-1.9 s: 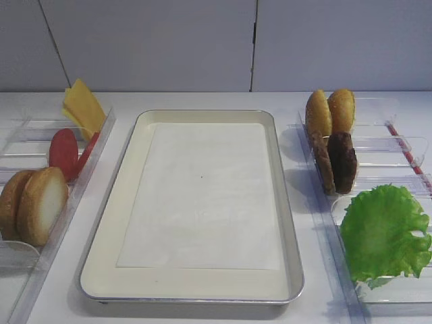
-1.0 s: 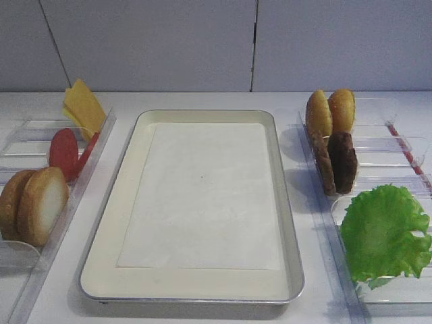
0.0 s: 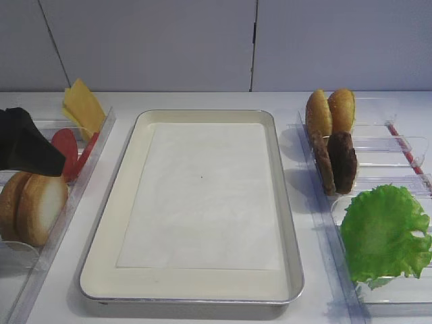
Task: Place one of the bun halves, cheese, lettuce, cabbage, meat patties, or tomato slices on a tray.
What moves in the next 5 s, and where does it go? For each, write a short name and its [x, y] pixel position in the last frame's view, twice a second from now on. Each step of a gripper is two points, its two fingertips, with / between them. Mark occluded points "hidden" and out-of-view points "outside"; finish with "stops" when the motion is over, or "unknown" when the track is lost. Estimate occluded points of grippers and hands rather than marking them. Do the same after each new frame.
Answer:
robot's left gripper: [5, 174]/[53, 168] [37, 169]/[83, 164] [36, 180]/[86, 178] [24, 181]/[75, 179] [33, 172]/[84, 170] [13, 178]/[67, 179] [29, 174]/[81, 171] [32, 178]/[84, 175] [19, 179]/[72, 180] [25, 184]/[75, 184] [31, 192]/[72, 192]

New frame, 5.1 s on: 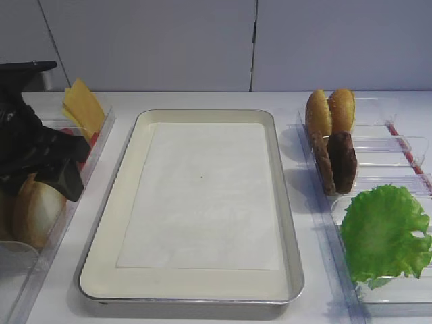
bun half with pale cut face: [40, 210] [43, 212] [42, 209] [39, 194] [65, 170] [133, 133] [199, 157] [207, 179] [207, 191] [208, 200] [209, 208]
robot's left gripper: [32, 194]/[73, 194] [38, 194]/[63, 195] [35, 193]/[48, 193] [31, 188]/[45, 188] [23, 159]/[37, 158] [112, 126]/[124, 122] [181, 157]/[191, 152] [198, 189]/[205, 184] [198, 182]/[205, 175] [196, 195]/[202, 190] [193, 199]/[199, 194]

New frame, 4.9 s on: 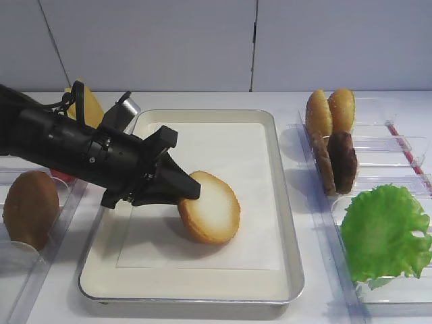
bun half with pale cut face: [209, 207] [207, 210] [201, 219] stops
robot's left gripper: [193, 199]/[199, 193] [189, 201]/[200, 193] [164, 205]/[184, 197] [161, 176]/[182, 172] [102, 119]/[128, 124] [12, 47]/[43, 58] outside outside stops

